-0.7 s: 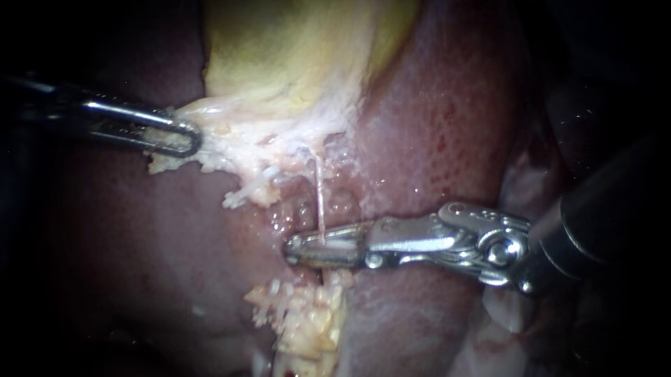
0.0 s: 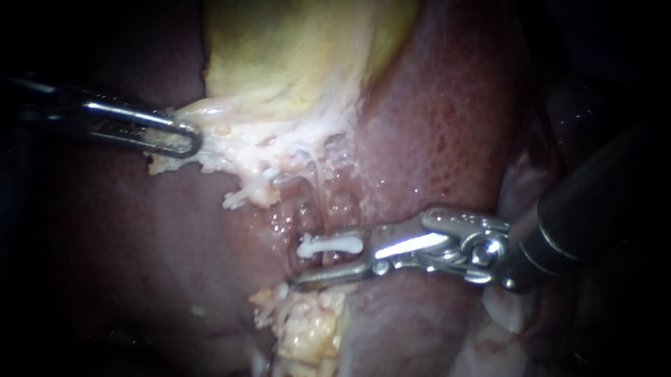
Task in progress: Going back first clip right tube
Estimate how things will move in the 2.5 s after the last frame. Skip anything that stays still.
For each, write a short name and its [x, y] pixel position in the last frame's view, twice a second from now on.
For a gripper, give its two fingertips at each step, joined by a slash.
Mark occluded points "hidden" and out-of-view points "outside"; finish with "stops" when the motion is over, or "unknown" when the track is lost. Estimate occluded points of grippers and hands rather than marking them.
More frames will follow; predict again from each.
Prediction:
white surgical clip: [329, 246] [322, 235] [322, 237] [320, 239] [326, 240] [333, 240]
yellow-green gallbladder: [294, 80] [294, 80] [293, 80] [292, 81] [299, 84] [308, 86]
left gripper: [201, 139]/[197, 148] [201, 139]/[197, 148] [200, 140]/[195, 148] [198, 141]/[193, 150] [214, 150]/[209, 158] [234, 160]/[229, 169]
right gripper: [301, 238]/[291, 284] [319, 218]/[311, 262] [338, 213]/[331, 261] [397, 191]/[394, 249] [417, 184]/[415, 245] [424, 182]/[423, 244]

